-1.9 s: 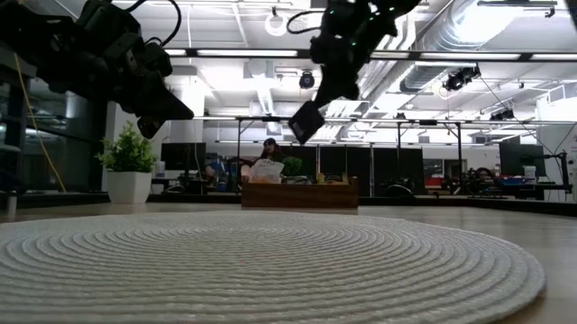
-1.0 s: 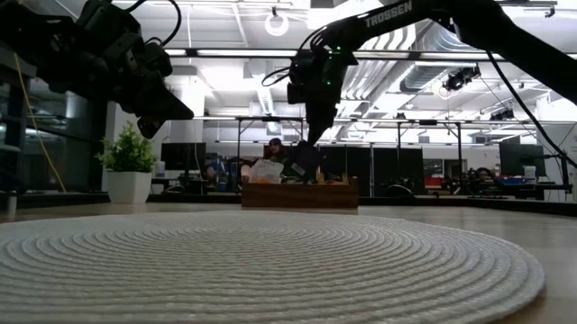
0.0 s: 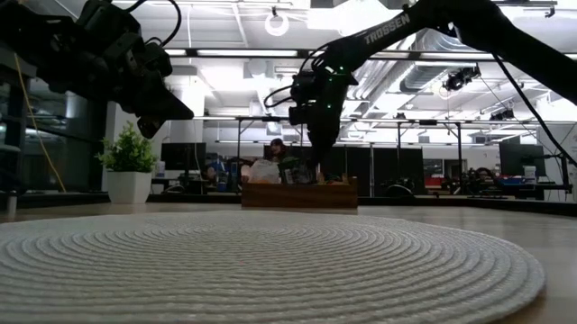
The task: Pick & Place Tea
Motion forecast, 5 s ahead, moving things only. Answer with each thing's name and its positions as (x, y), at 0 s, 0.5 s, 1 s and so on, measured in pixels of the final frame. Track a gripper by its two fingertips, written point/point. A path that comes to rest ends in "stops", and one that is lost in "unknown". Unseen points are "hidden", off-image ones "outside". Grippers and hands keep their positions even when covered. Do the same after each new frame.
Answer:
dark tea packet: (298, 176) (298, 177) (295, 196) (293, 208) stops
robot's left gripper: (194, 115)/(194, 115) (194, 115)/(194, 115) (194, 115)/(194, 115) (194, 115)/(194, 115) (194, 115)/(194, 115) (200, 110)/(200, 110) (202, 109)/(202, 109) (202, 114)/(202, 114) (202, 111)/(202, 111) (207, 108)/(208, 107) (239, 142)/(240, 137)
robot's right gripper: (313, 167)/(313, 167) (318, 169)/(318, 169) (316, 155)/(316, 155) (299, 147)/(299, 147) (299, 162)/(299, 162) (297, 163)/(297, 163) (307, 143)/(307, 143) (319, 117)/(319, 117) (326, 117)/(326, 117) (324, 107)/(324, 107) (338, 113)/(338, 113)

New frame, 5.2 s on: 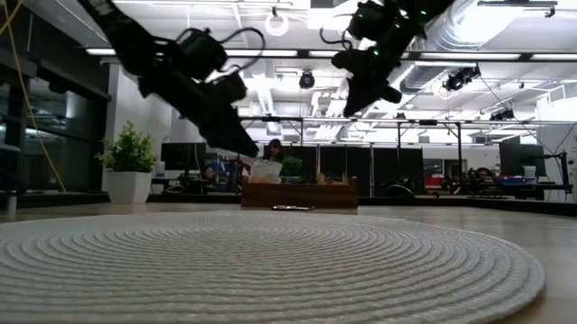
dark tea packet: (293, 208) (293, 208) (292, 207) (292, 207) (292, 207) (292, 207) (290, 207) (288, 206) (287, 197) (299, 164) (304, 127)
robot's left gripper: (256, 152)/(258, 149) (281, 177)/(283, 175) (283, 205)/(286, 204) (283, 205)/(286, 204) (284, 205)/(287, 203) (284, 205)/(287, 203) (284, 205)/(287, 203) (282, 206)/(285, 204) (282, 206)/(285, 203) (277, 142)/(279, 137) (256, 100)/(257, 93)
robot's right gripper: (344, 116)/(344, 116) (338, 126)/(338, 126) (328, 118)/(328, 118) (327, 126)/(330, 129) (306, 169)/(323, 184) (300, 192)/(320, 210) (285, 194)/(302, 214) (290, 202)/(294, 206) (295, 195)/(295, 196) (308, 158)/(308, 158) (313, 117)/(313, 117)

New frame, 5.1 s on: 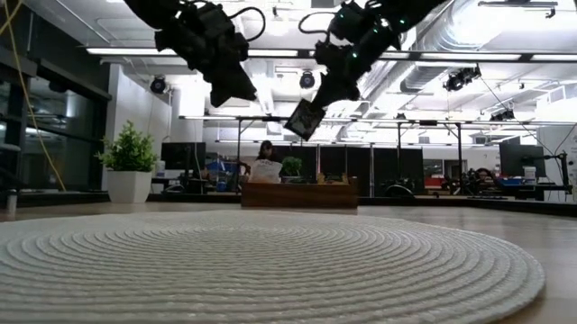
dark tea packet: (305, 120) (301, 143) (299, 161) (298, 174) (299, 183) stops
robot's left gripper: (255, 99)/(255, 92) (248, 90)/(248, 82) (232, 71)/(232, 63) (227, 51)/(227, 43) (226, 48)/(225, 40) (226, 48)/(225, 40) (226, 48)/(225, 40) (226, 48)/(226, 40) (226, 45)/(225, 37) (226, 44)/(225, 35) (224, 40)/(222, 32)
robot's right gripper: (312, 110)/(312, 110) (303, 132)/(303, 132) (304, 147)/(304, 147) (302, 164)/(302, 164) (304, 172)/(304, 172) (298, 158)/(298, 159) (290, 149)/(291, 150) (261, 136)/(261, 136) (262, 161)/(262, 161) (273, 172)/(273, 172) (262, 154)/(262, 154)

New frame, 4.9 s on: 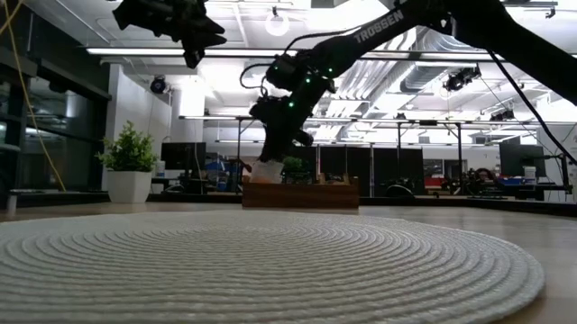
robot's left gripper: (225, 41)/(224, 32) (222, 39)/(220, 30) (222, 39)/(220, 30) (221, 37)/(219, 28) (221, 37)/(219, 28) (214, 29)/(211, 20) (164, 32)/(161, 23) (154, 42)/(152, 32) (143, 60)/(143, 50) (143, 59)/(143, 49) (145, 64)/(145, 55)
robot's right gripper: (263, 157)/(263, 157) (268, 158)/(268, 158) (268, 169)/(268, 169) (271, 162)/(271, 162) (262, 154)/(262, 154) (260, 122)/(260, 122) (311, 39)/(311, 39) (374, 38)/(374, 38) (400, 44)/(400, 44) (445, 32)/(445, 32) (442, 49)/(442, 49)

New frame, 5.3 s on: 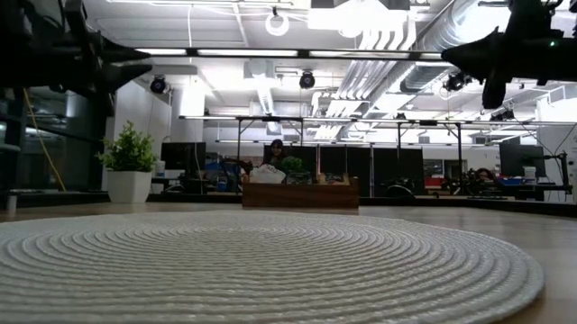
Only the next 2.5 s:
robot's left gripper: (152, 70)/(150, 60) (159, 107)/(159, 97) (160, 136)/(161, 129) (160, 139)/(161, 136) stops
robot's right gripper: (440, 55)/(440, 55) (436, 86)/(436, 86) (437, 105)/(437, 105) stops

